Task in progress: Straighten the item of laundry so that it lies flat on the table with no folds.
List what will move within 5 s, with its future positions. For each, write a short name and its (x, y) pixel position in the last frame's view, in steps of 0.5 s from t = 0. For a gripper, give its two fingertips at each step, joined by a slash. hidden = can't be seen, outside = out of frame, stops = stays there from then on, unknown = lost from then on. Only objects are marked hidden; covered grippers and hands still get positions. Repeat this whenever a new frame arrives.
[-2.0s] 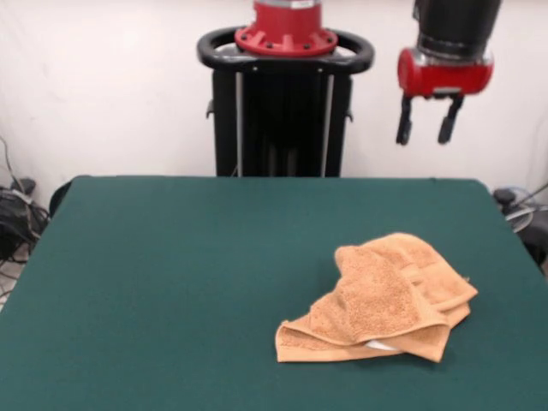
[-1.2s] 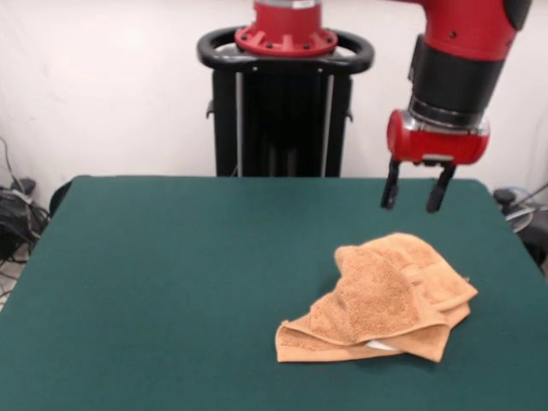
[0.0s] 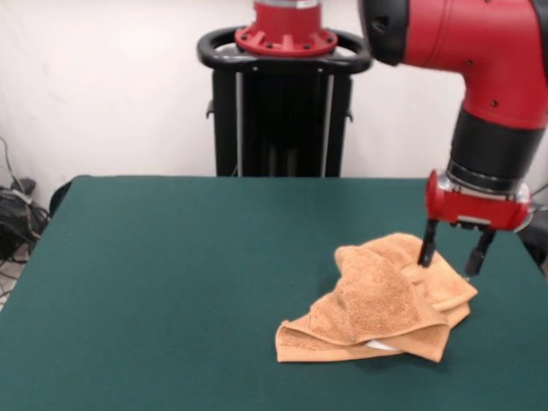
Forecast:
gripper: (468, 271)/(435, 266) (461, 289)/(429, 284) (453, 290)/(422, 285) (466, 289)/(435, 283) (473, 289)/(442, 283) (467, 293)/(436, 287) (459, 280)/(430, 275) (473, 265)/(446, 260) (480, 261)/(452, 256) (467, 258)/(439, 251) (446, 268)/(420, 259)

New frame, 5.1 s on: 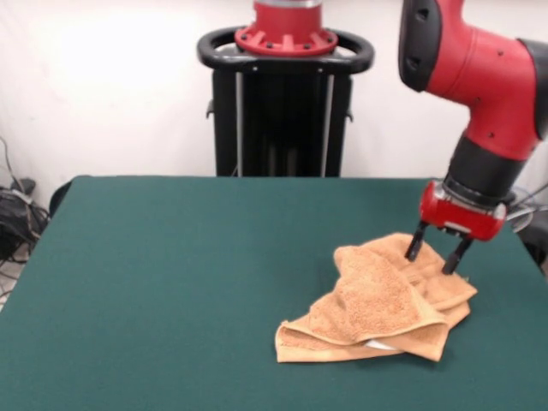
orange towel: (380, 302) (378, 304) (376, 305) (376, 306) (377, 306) (377, 305) (379, 302) (380, 298) (383, 296) (395, 286) (397, 269)
gripper: (444, 269)/(418, 261) (430, 279)/(405, 269) (431, 282)/(405, 273) (423, 286)/(408, 280) (415, 284)/(415, 284) (417, 284)/(417, 284) (428, 265)/(428, 265) (417, 257)/(417, 257) (424, 242)/(424, 242) (449, 192)/(449, 192) (419, 155)/(419, 155)

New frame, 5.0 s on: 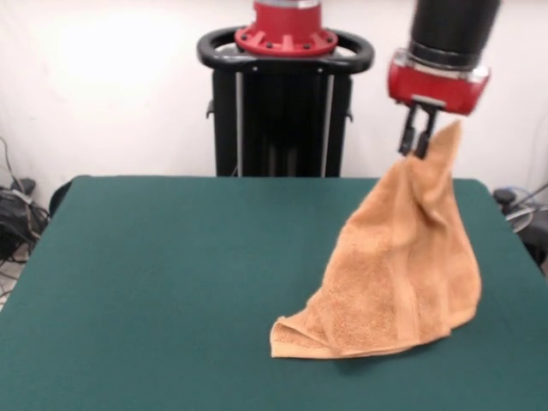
orange towel: (397, 269) (350, 255) (310, 257) (293, 272) (293, 281) (295, 282) (297, 282) (301, 281) (303, 280) (285, 274) (281, 273)
gripper: (416, 155)/(416, 155) (343, 149)/(343, 149) (269, 165)/(269, 165) (220, 203)/(220, 203) (228, 218)/(226, 218) (263, 222)/(239, 221) (286, 221)/(261, 220) (310, 218)/(282, 218) (323, 231)/(321, 231) (350, 237)/(350, 237) (345, 231)/(345, 231)

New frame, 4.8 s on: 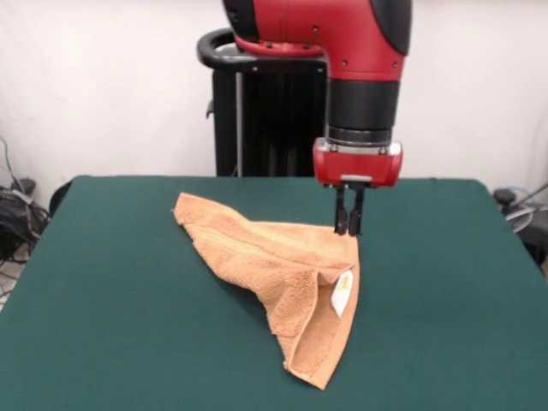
gripper: (352, 232)/(352, 232) (335, 230)/(335, 230) (338, 234)/(338, 234) (360, 241)/(360, 241) (365, 251)/(365, 251) (347, 252)/(347, 252) (330, 249)/(330, 249) (298, 248)/(298, 248) (301, 251)/(301, 251) (308, 254)/(308, 254) (311, 257)/(311, 257)

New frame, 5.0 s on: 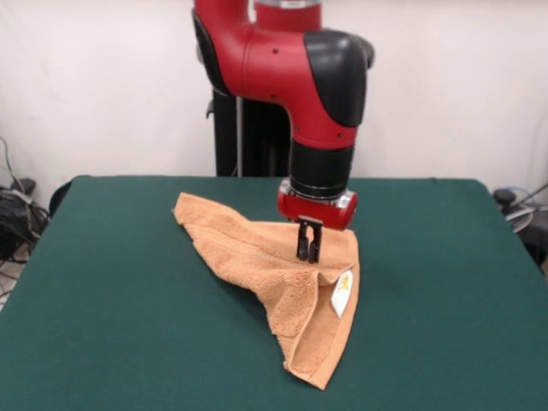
gripper: (312, 260)/(312, 260) (315, 267)/(315, 267) (317, 268)/(314, 267) (327, 270)/(303, 264) (327, 271)/(303, 264) (317, 270)/(315, 269) (325, 272)/(301, 266) (325, 272)/(301, 266) (325, 272)/(301, 266) (325, 274)/(300, 267) (319, 273)/(306, 270)

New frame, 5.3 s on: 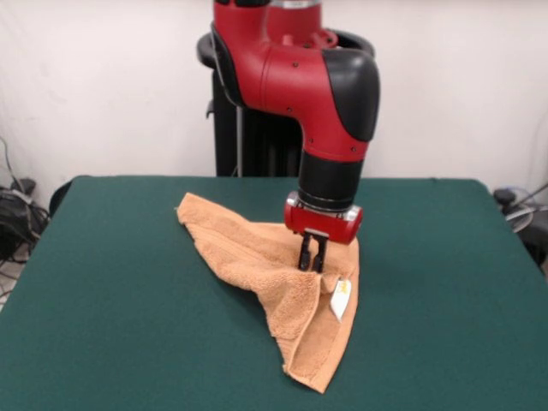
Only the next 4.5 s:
orange towel: (282, 276) (282, 276) (282, 276) (283, 277) (292, 277) (305, 275) (310, 274) (291, 300) (264, 297) (230, 297)
gripper: (313, 273)/(313, 273) (313, 273)/(313, 273) (313, 272)/(313, 272) (314, 266)/(314, 266) (326, 260)/(326, 260) (354, 230)/(354, 230) (352, 222)/(352, 222) (289, 241)/(289, 241) (183, 240)/(183, 240) (134, 228)/(134, 228)

